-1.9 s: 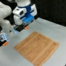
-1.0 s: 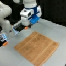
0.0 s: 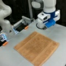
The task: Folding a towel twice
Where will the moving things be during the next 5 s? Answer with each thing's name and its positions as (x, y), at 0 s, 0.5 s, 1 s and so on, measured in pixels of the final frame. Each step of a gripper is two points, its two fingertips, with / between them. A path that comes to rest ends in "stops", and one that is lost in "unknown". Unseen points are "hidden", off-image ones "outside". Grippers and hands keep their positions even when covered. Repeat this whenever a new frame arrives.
gripper: (45, 29)/(52, 25) (50, 32)/(59, 30) (53, 37)/(62, 35) (54, 40)/(62, 38) (54, 41)/(62, 39) (53, 43)/(61, 41) (53, 44)/(61, 42) (54, 44)/(62, 43) (53, 45)/(61, 44) (54, 46)/(61, 45) (57, 45)/(58, 45)

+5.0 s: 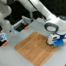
brown towel: (37, 48) (37, 48) (36, 48) (36, 48) (35, 47) (33, 47) (33, 47) (32, 46) (31, 45) (30, 44) (30, 43)
gripper: (57, 45)/(58, 45) (56, 43)/(57, 43) (54, 41)/(55, 41) (52, 41)/(53, 41) (47, 37)/(47, 37) (42, 37)/(43, 36) (39, 36)/(39, 36) (36, 34)/(36, 34) (34, 33)/(34, 33) (32, 31)/(32, 31) (32, 30)/(32, 30)

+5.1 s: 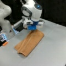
gripper: (32, 29)/(32, 29) (32, 29)/(33, 29) (32, 30)/(33, 30) (30, 31)/(35, 30) (28, 27)/(35, 27) (32, 25)/(39, 24) (39, 26)/(47, 25) (41, 28)/(48, 28) (41, 31)/(48, 30) (42, 32)/(49, 31) (42, 34)/(49, 33)

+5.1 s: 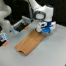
brown towel: (30, 43) (30, 43) (30, 43) (30, 43) (30, 43) (30, 43) (30, 43) (29, 43) (28, 44) (27, 45) (26, 46)
gripper: (42, 34)/(49, 33) (41, 34)/(48, 33) (41, 35)/(47, 34) (40, 35)/(47, 34) (41, 35)/(46, 34) (43, 35)/(44, 35) (43, 35)/(43, 35) (40, 31)/(40, 31) (37, 31)/(37, 31) (31, 34)/(31, 34) (28, 38)/(29, 38)

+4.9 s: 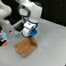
brown towel: (27, 46) (26, 47) (26, 47) (25, 47) (25, 47) (25, 47) (25, 47) (25, 47) (25, 47) stops
gripper: (29, 37)/(29, 37) (26, 42)/(26, 42) (24, 46)/(24, 46) (24, 52)/(24, 51) (24, 54)/(24, 54) (24, 56)/(25, 56) (24, 57)/(25, 56) (24, 57)/(24, 57) (22, 60)/(24, 54) (19, 57)/(23, 50) (17, 52)/(21, 46)

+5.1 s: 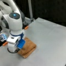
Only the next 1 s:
gripper: (16, 51)/(21, 44) (19, 42)/(24, 36) (22, 37)/(27, 31)

